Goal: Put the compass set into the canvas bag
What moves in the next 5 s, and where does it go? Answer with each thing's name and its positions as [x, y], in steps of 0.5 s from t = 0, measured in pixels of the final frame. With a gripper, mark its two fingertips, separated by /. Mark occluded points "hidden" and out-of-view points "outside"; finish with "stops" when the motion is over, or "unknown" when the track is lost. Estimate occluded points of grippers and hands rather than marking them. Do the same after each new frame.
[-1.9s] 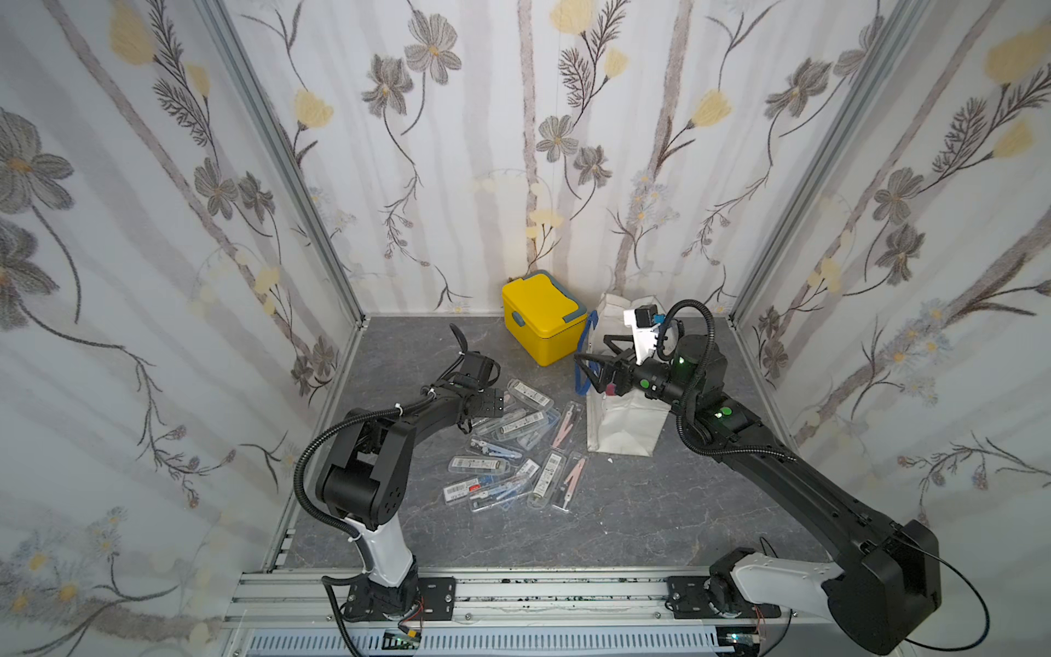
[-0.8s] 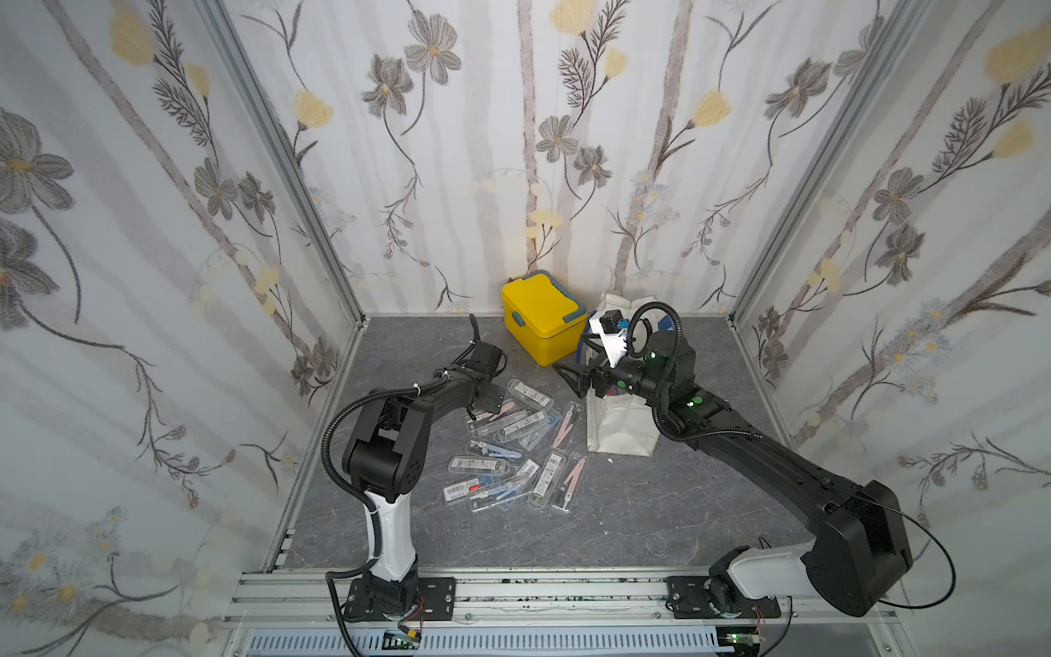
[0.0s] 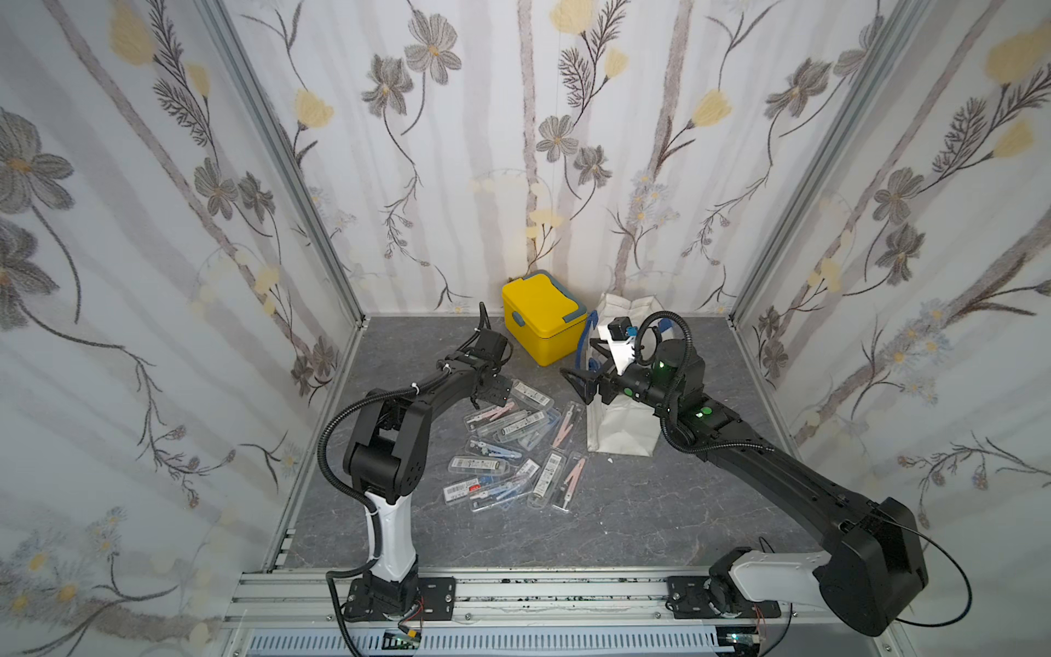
robot's left gripper: [467, 383]/[500, 395] [474, 393]/[506, 408] [475, 402]/[505, 418] [471, 406]/[500, 420] [467, 412]/[495, 421] [471, 418]/[493, 424] [473, 418]/[490, 422] [472, 415]/[488, 419] [475, 407]/[490, 411] [471, 405]/[495, 410] [455, 400]/[484, 407]
robot's right gripper: [561, 370]/[589, 343] [558, 373]/[586, 347] [558, 373]/[585, 348] [556, 374]/[583, 349] [559, 370]/[586, 344] [559, 369]/[586, 343] [559, 367]/[585, 340] [543, 367]/[570, 338] [520, 373]/[548, 343] [511, 359]/[541, 337] [507, 364]/[536, 344]

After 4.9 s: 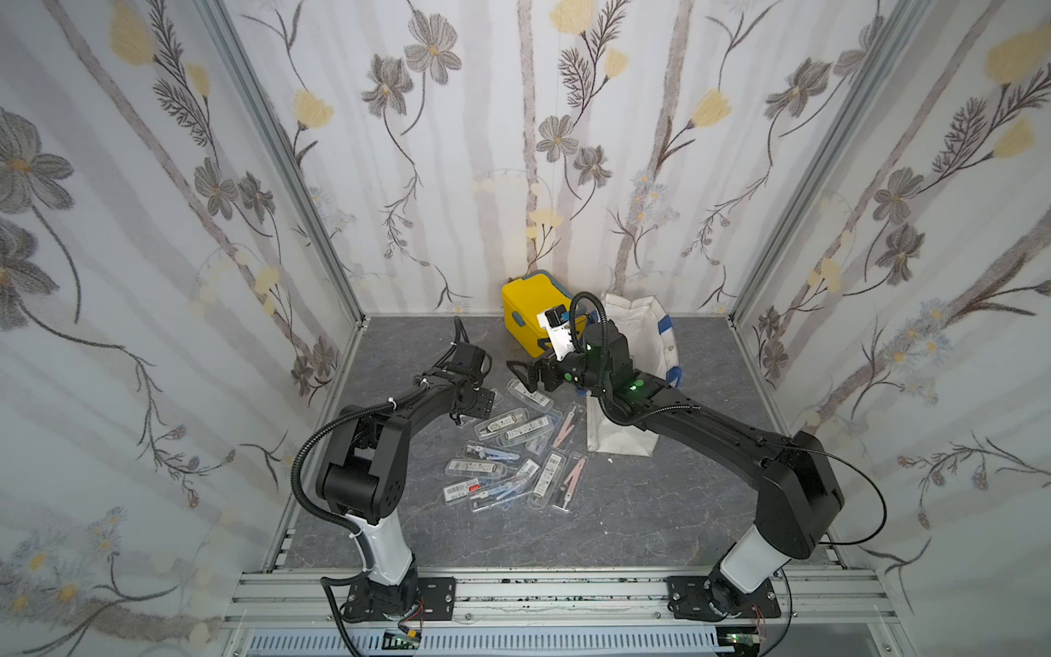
clear case with pink compass: [475, 409] [475, 407] [475, 407] [475, 407] [476, 408] [473, 412] [460, 415] [447, 415] [441, 418] stops
robot's left gripper: [457, 402]/[487, 408] [456, 409]/[483, 418] [451, 410]/[476, 419] [455, 417]/[476, 424] [459, 417]/[478, 423] [463, 418]/[481, 423] [469, 414]/[483, 417] [435, 397]/[469, 391] [420, 428]/[453, 409] [420, 428]/[449, 405] [413, 421]/[437, 407]

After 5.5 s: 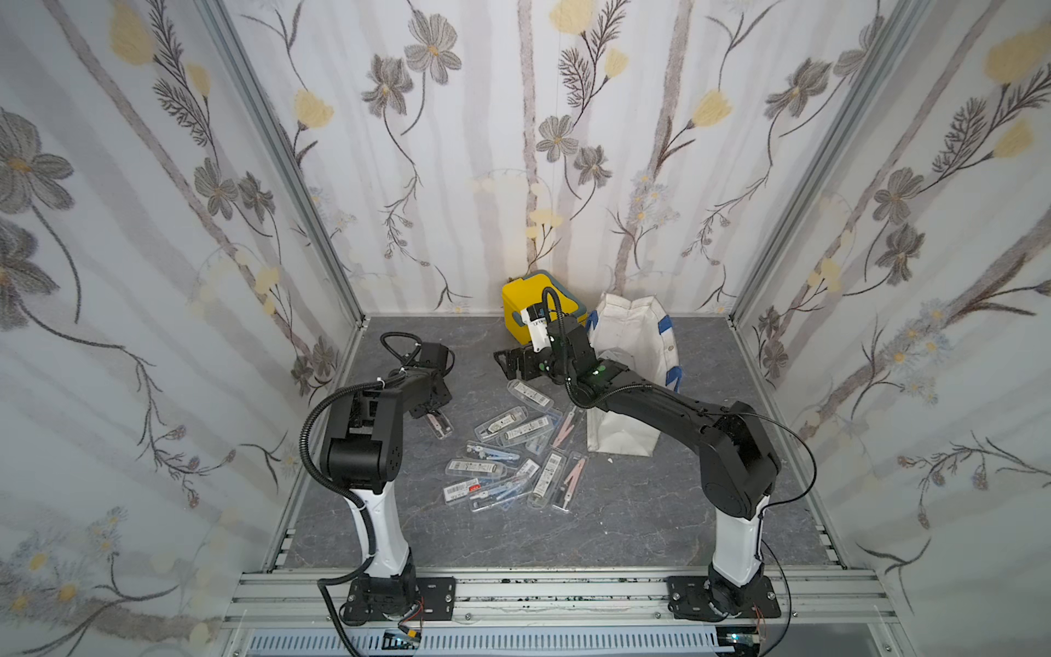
clear case with pink compass: [434, 417] [437, 424] [445, 420] [446, 411] [449, 411] [449, 414] [447, 415] [451, 402] [494, 344] [581, 313] [606, 333]
robot's left gripper: [419, 412]/[435, 405] [425, 416]/[440, 409] [433, 408]/[447, 400] [437, 396]/[451, 387] [438, 395]/[452, 387] [437, 394]/[451, 385] [435, 395]/[448, 386] [414, 387]/[447, 364] [411, 380]/[444, 360] [453, 376]/[488, 367] [484, 368]/[520, 365]
robot's right gripper: [495, 355]/[528, 345] [480, 374]/[511, 359] [476, 401]/[503, 384] [463, 406]/[481, 400] [451, 413]/[464, 410] [448, 411]/[456, 411] [447, 413]/[452, 413] [448, 410]/[453, 410] [502, 340]/[507, 339] [591, 323]/[597, 323] [620, 352]/[627, 352]

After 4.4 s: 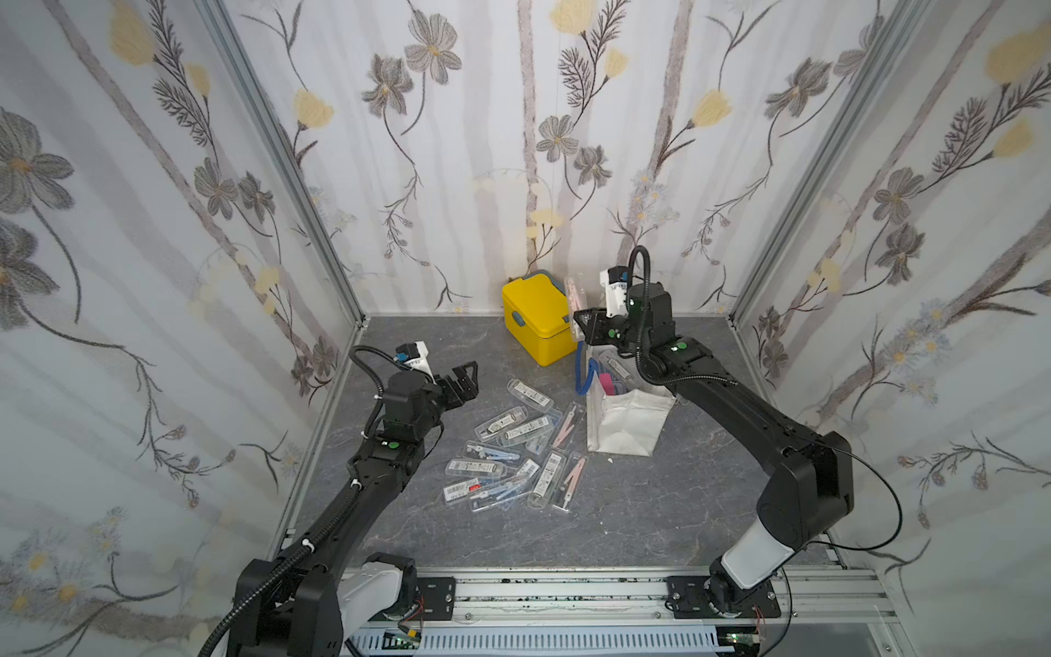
clear case with pink compass: [576, 309] [601, 329] [616, 349] [616, 363] stops
clear case with pale blue compass: [502, 494] [502, 494] [502, 494] [502, 494] [502, 494] [502, 494] [502, 494] [502, 494] [502, 494] [499, 489] [501, 459]
robot's left gripper: [442, 377]/[476, 365] [482, 368]/[518, 364] [487, 370]/[525, 368] [479, 384]/[517, 379] [470, 382]/[508, 375] [431, 391]/[464, 375] [426, 398]/[456, 381] stops
robot's right gripper: [576, 315]/[582, 315] [618, 350]/[626, 351] [614, 353]/[622, 353] [612, 352]/[626, 351] [607, 323]/[625, 319] [528, 401]/[543, 369] [518, 492]/[512, 455] [518, 506]/[511, 472] [517, 502]/[511, 476] [516, 496]/[512, 477] [516, 471]/[513, 450]

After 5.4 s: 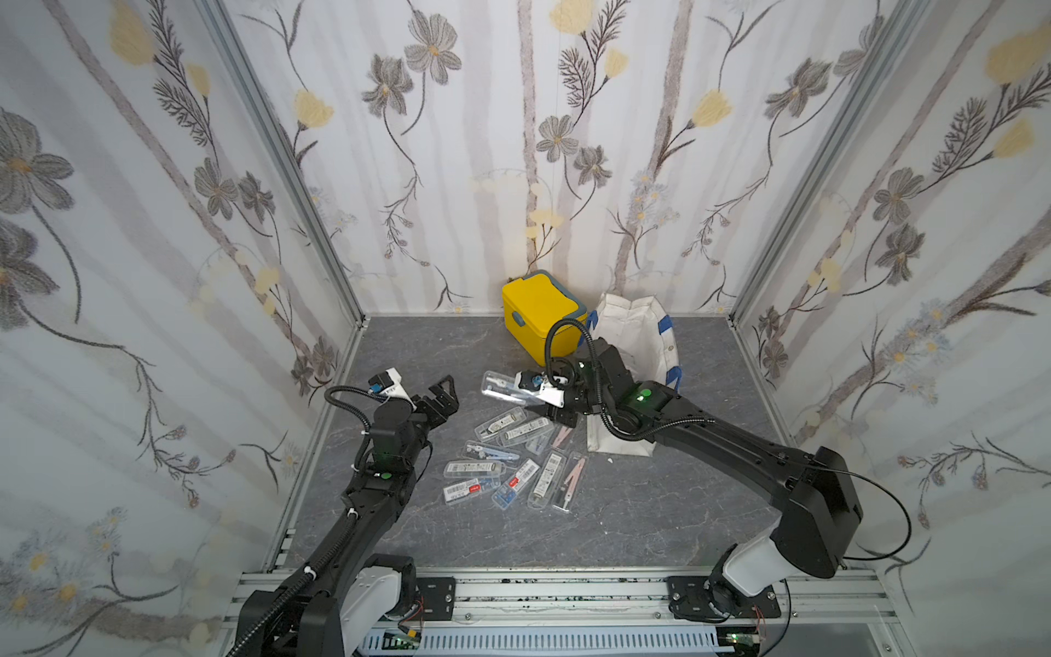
clear case with pale blue compass: [512, 389] [590, 339] [620, 325] [613, 342] [613, 353] [613, 358] [614, 360] [614, 360] hidden hidden hidden
robot's left gripper: [419, 396]/[449, 378] [423, 398]/[452, 381] [435, 390]/[462, 375] [454, 378]/[481, 370] [461, 376]/[493, 368] [467, 384]/[506, 383] [467, 388]/[506, 389] [465, 378]/[505, 378] [486, 393]/[522, 409] [516, 406]/[542, 430] [515, 425]/[536, 447]
robot's right gripper: [529, 403]/[533, 382] [606, 321]/[623, 309] [623, 351]/[640, 342] [616, 366]/[630, 357] [612, 374]/[627, 364] [607, 368]/[628, 355] [603, 358]/[635, 338] [617, 331]/[656, 314] [615, 332]/[654, 314] [571, 368]/[598, 342] [563, 375]/[587, 349]

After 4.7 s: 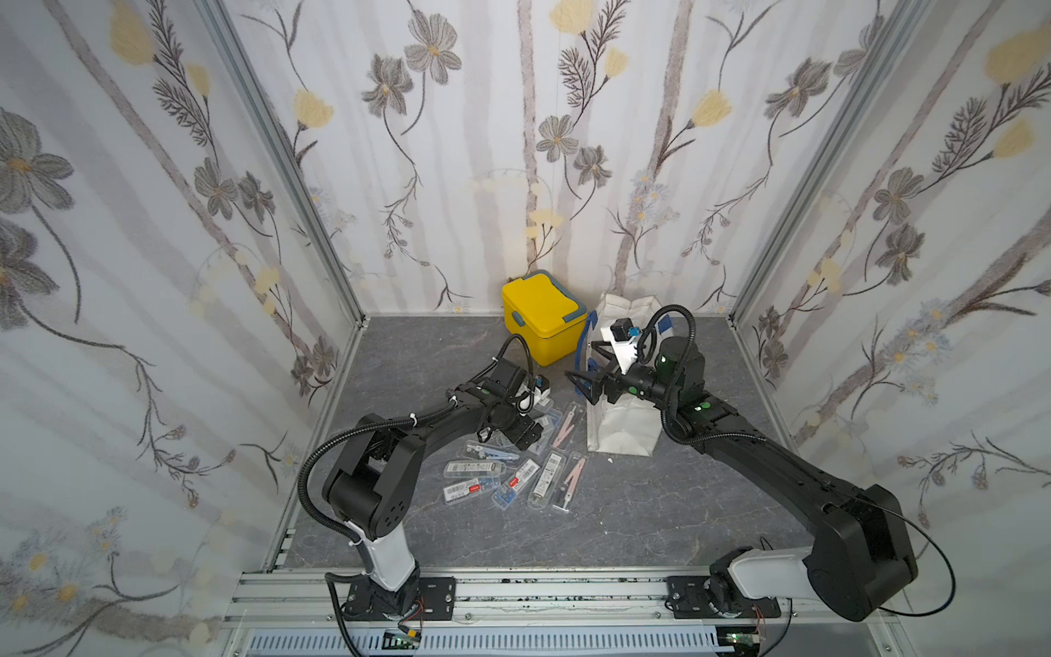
clear compass case with white label: [527, 429] [527, 429] [527, 429] [527, 429] [527, 429] [527, 428] [525, 423] [521, 403] [512, 381] [509, 373] [507, 368]
robot's left gripper: [516, 416]/[539, 439] [517, 424]/[537, 444] [520, 426]/[537, 444] [530, 425]/[543, 440] [531, 424]/[545, 439] [535, 423]/[546, 434] [532, 420]/[543, 430] [526, 398]/[538, 406] [509, 369]/[524, 370] [504, 361]/[518, 358] [501, 358]/[515, 354]
robot's right gripper: [566, 373]/[591, 346] [562, 374]/[586, 349] [560, 375]/[583, 350] [559, 375]/[582, 350] [558, 375]/[581, 350] [557, 376]/[580, 351] [556, 376]/[578, 351] [545, 375]/[570, 353] [526, 388]/[551, 371] [515, 389]/[533, 379] [505, 381]/[518, 375]

